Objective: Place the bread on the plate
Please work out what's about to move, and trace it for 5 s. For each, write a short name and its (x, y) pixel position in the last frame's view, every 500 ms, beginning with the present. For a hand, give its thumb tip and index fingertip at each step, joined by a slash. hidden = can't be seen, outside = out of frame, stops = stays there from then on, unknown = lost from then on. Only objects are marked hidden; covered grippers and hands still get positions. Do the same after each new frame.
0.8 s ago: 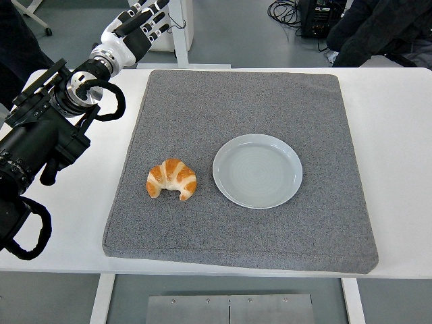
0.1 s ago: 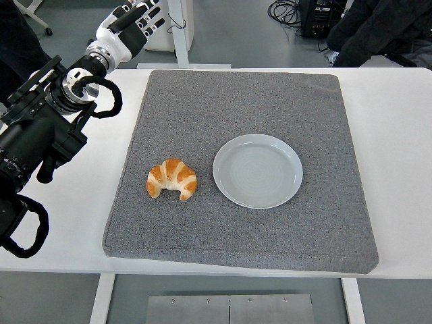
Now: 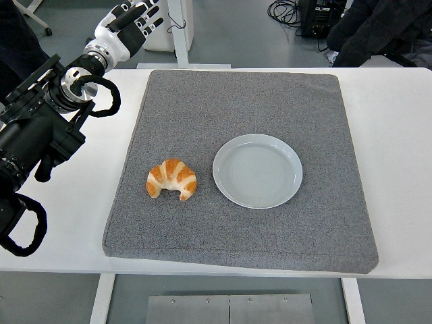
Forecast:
golden croissant: (171, 178) (171, 178) (171, 178) (171, 178) (171, 178) (171, 178) (171, 178) (171, 178) (172, 178) (174, 174) (177, 171)
white and black robot hand: (156, 1)/(134, 0) (167, 16)/(151, 0) (174, 45)/(167, 9) (160, 119)/(178, 54) (154, 159)/(190, 101) (166, 180)/(209, 128) (168, 187)/(211, 140) (169, 190)/(212, 144) (170, 192)/(212, 145) (172, 188)/(208, 151) (176, 184)/(201, 164)

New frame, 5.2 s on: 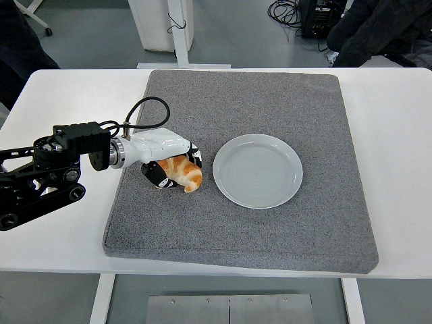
golden croissant: (178, 172) (182, 67) (186, 61) (258, 94) (286, 118) (267, 150) (260, 167) (264, 167) (267, 166) stops
white and black robot hand: (177, 185)/(200, 167) (180, 84)/(206, 61) (184, 78)/(211, 55) (255, 110)/(285, 90) (282, 131)/(313, 114) (263, 161)/(290, 147) (256, 176)/(282, 163) (260, 170)/(289, 151) (263, 141)/(308, 99) (254, 80)/(282, 31) (218, 19)/(213, 0)

